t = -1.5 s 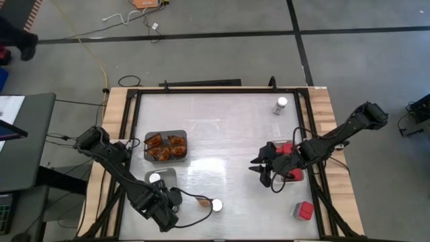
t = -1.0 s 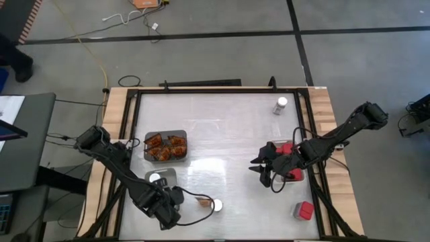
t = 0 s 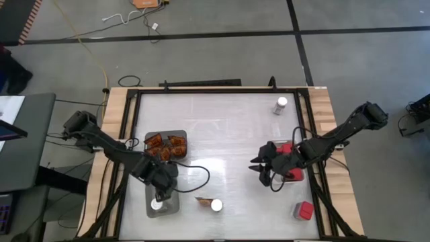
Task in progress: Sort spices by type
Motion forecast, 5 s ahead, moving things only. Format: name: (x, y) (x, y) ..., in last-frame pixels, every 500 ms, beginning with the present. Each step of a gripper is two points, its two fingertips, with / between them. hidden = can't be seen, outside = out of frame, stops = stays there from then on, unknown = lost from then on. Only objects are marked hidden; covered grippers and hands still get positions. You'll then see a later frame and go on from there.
robot's left gripper: (166, 176)/(168, 185) (166, 173)/(168, 185) (166, 169)/(169, 181) (163, 176)/(168, 187) (162, 194)/(167, 208) (157, 196)/(161, 209) (158, 198)/(162, 211) (156, 196)/(159, 205) (157, 189)/(159, 199) (158, 186)/(161, 197) (158, 186)/(161, 197)

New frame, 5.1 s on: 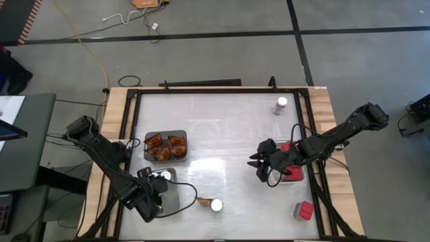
robot's left gripper: (158, 186)/(161, 197) (158, 186)/(160, 197) (157, 184)/(161, 198) (158, 183)/(162, 198) (157, 178)/(160, 193) (167, 169)/(167, 183) (162, 149)/(161, 163) (157, 140)/(157, 155) (156, 135)/(157, 149) (154, 129)/(156, 142) (154, 129)/(156, 142)
robot's right gripper: (247, 163)/(250, 158) (247, 163)/(250, 158) (247, 163)/(250, 158) (247, 163)/(249, 158) (241, 153)/(243, 148) (243, 130)/(251, 122) (269, 106)/(281, 108) (275, 106)/(288, 110) (275, 104)/(287, 107) stops

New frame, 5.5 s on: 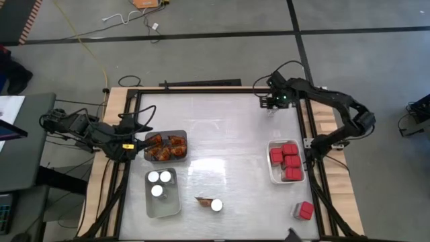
white-capped spice jar: (273, 108) hidden hidden hidden hidden hidden (211, 171) hidden hidden hidden hidden
robot's left gripper: (154, 129)/(156, 142) (154, 129)/(156, 142) (155, 131)/(158, 143) (163, 138)/(167, 151) (174, 144)/(178, 157) (192, 149)/(196, 162) (215, 161)/(212, 177) (217, 164)/(211, 178) (217, 168)/(211, 180) (215, 170)/(212, 178) (202, 154)/(201, 163)
robot's right gripper: (268, 108)/(275, 108) (227, 123)/(234, 118) (210, 165)/(213, 156) (208, 176)/(211, 164) (208, 173)/(212, 158) (230, 167)/(234, 152) (249, 174)/(253, 161) (252, 177)/(255, 164) (250, 175)/(255, 162) stops

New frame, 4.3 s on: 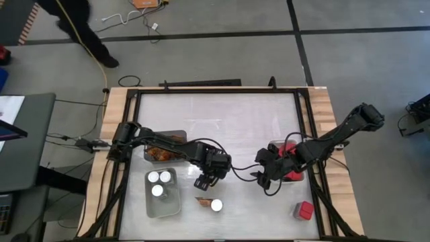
robot's left gripper: (216, 169)/(212, 179) (209, 163)/(206, 171) (192, 156)/(193, 165) (179, 178)/(183, 188) (172, 188)/(176, 196) (169, 187)/(171, 196) (171, 185)/(172, 193) (172, 182)/(174, 195) (174, 182)/(177, 195) (186, 178)/(190, 192) (202, 185)/(203, 197)

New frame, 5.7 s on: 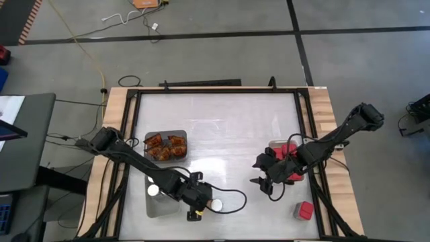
robot's left gripper: (207, 195)/(206, 205) (206, 192)/(206, 192) (186, 162)/(186, 162) (173, 150)/(173, 150) (175, 153)/(175, 153) (175, 152)/(176, 155) (178, 149)/(181, 156) (194, 145)/(197, 154) (222, 163)/(225, 172) (228, 168)/(230, 179) (227, 167)/(230, 182)
robot's right gripper: (250, 181)/(253, 167) (250, 181)/(252, 166) (249, 176)/(251, 162) (246, 170)/(250, 157) (246, 167)/(251, 155) (247, 168)/(252, 156) (247, 168)/(252, 156) (249, 169)/(253, 156) (251, 173)/(255, 160) (253, 177)/(256, 164) (253, 177)/(256, 164)

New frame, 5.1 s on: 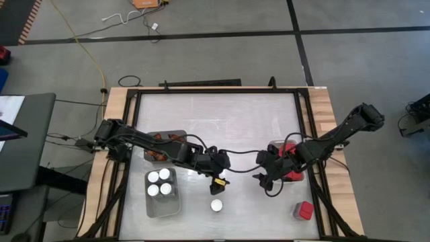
white-capped spice jar: (216, 205) (216, 205) hidden hidden hidden hidden hidden (162, 202) hidden hidden hidden
robot's left gripper: (226, 167)/(230, 182) (224, 179)/(225, 197) (226, 188)/(223, 206) (226, 199)/(220, 216) (223, 201)/(217, 215) (218, 199)/(216, 208) (190, 181)/(192, 191) (168, 193)/(171, 202) (162, 199)/(164, 208) stops
robot's right gripper: (253, 177)/(256, 164) (267, 180)/(271, 167) (266, 184)/(270, 170) (264, 185)/(268, 171) (264, 184)/(268, 171) (263, 183)/(268, 170) (263, 182)/(267, 168) (262, 181)/(267, 167) (256, 175)/(262, 163) (251, 169)/(258, 159) (250, 168)/(258, 158)

